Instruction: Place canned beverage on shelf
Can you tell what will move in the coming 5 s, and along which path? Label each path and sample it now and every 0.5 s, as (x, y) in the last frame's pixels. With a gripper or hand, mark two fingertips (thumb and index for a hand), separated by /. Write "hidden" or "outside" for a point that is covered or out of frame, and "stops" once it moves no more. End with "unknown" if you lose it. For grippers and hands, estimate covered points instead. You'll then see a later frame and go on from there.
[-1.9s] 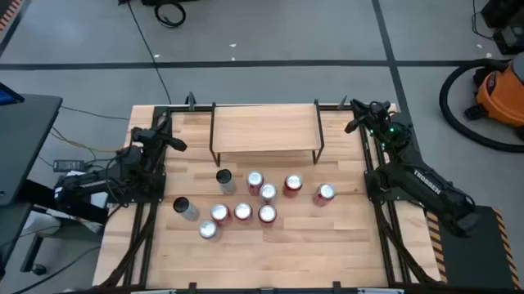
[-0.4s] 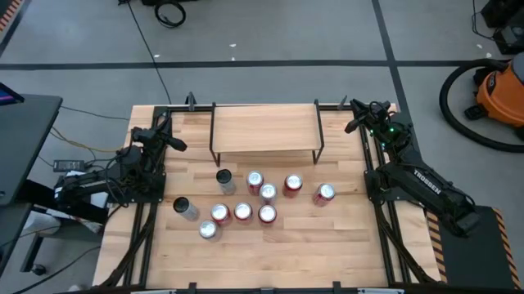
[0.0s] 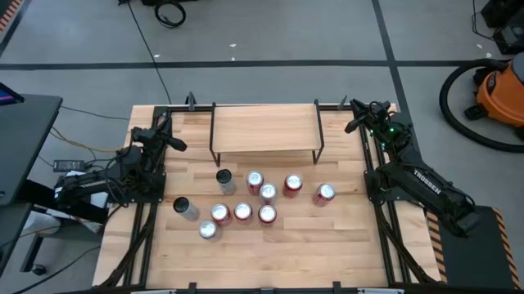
robot's left gripper: (170, 118)/(172, 118) (170, 118)/(172, 118) (188, 129)/(188, 130) (185, 139)/(185, 141) (186, 146)/(186, 149) (195, 138)/(196, 140) stops
robot's right gripper: (351, 101)/(353, 99) (351, 101)/(353, 99) (351, 100)/(353, 99) (346, 100)/(348, 99) (333, 112)/(333, 110) (315, 129)/(316, 126) (312, 163)/(313, 159) (315, 184)/(317, 169) (323, 196)/(326, 179) (322, 198)/(326, 181) (322, 202)/(326, 181)

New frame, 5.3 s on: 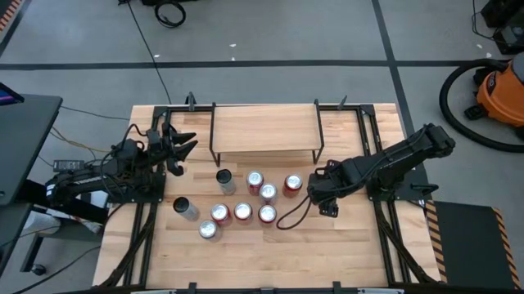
red soda can: hidden hidden hidden hidden (297, 123) (304, 107) (303, 109) (302, 109) (301, 110) stops
robot's right gripper: (323, 203)/(326, 182) (322, 208)/(325, 189) (319, 202)/(322, 186) (311, 169)/(315, 152) (297, 131)/(300, 115) (302, 117)/(308, 104) (300, 119)/(305, 104) (304, 116)/(310, 99) (303, 140)/(309, 121) (308, 171)/(313, 150) (296, 145)/(303, 126)

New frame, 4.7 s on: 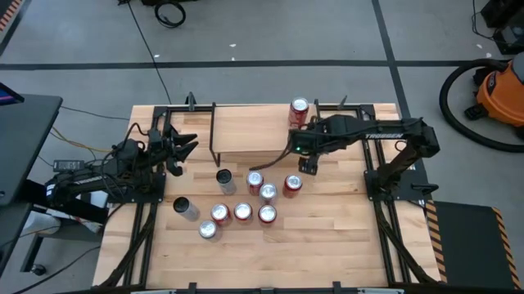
robot's right gripper: (302, 158)/(307, 138) (292, 142)/(300, 124) (292, 138)/(301, 122) (300, 132)/(310, 115) (294, 158)/(301, 141) (290, 188)/(290, 168) (293, 198)/(289, 176) (295, 196)/(289, 175) (298, 197)/(291, 177) (297, 200)/(293, 182) (293, 196)/(291, 179)

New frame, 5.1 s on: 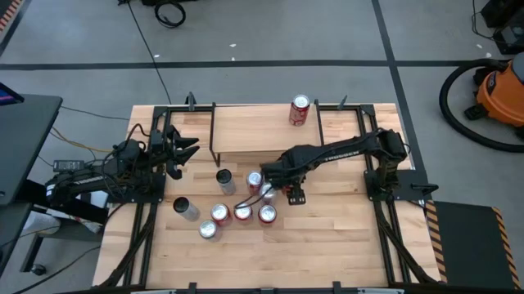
red soda can: (289, 182) (278, 161) (269, 135) (269, 123) (274, 116) (277, 116) (276, 116) (274, 116) (273, 118) (274, 117) (276, 115)
robot's right gripper: (293, 193)/(292, 177) (281, 169)/(283, 152) (271, 138)/(278, 123) (270, 130)/(278, 115) (276, 124)/(283, 110) (276, 127)/(284, 111) (275, 125)/(282, 109) (272, 125)/(281, 107) (273, 120)/(282, 100) (258, 124)/(266, 102) (263, 113)/(271, 93)

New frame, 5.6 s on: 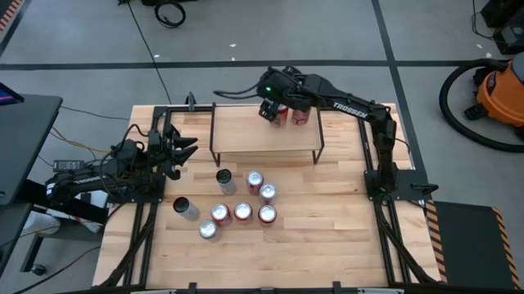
passer-by's hand: outside outside outside outside outside outside (376, 55)/(374, 62) (289, 31)/(289, 37) (201, 8)/(204, 12) (150, 11)/(151, 17) (133, 13)/(131, 20)
robot's right gripper: (265, 101)/(276, 82) (274, 114)/(278, 93) (274, 111)/(281, 90) (276, 104)/(287, 85) (278, 108)/(286, 88) (289, 111)/(294, 89) (290, 114)/(294, 93) (291, 114)/(297, 92) (303, 116)/(312, 96) (307, 117)/(314, 98) (304, 114)/(311, 95)

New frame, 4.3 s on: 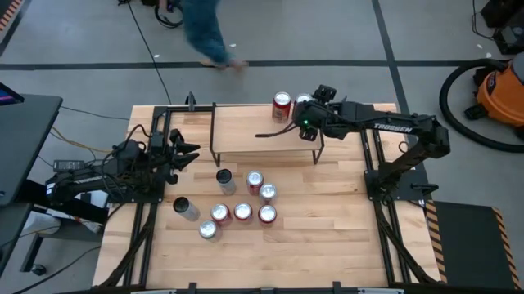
passer-by's hand: (161, 10)/(164, 15) (133, 13)/(131, 20) outside outside outside outside outside outside outside outside outside
robot's right gripper: (304, 117)/(312, 97) (303, 114)/(311, 95) (301, 114)/(308, 94) (293, 107)/(302, 87) (298, 107)/(307, 88) (301, 110)/(310, 91) (296, 113)/(305, 94) (299, 119)/(306, 100) (287, 119)/(294, 99) (272, 124)/(277, 104) (275, 118)/(280, 99)

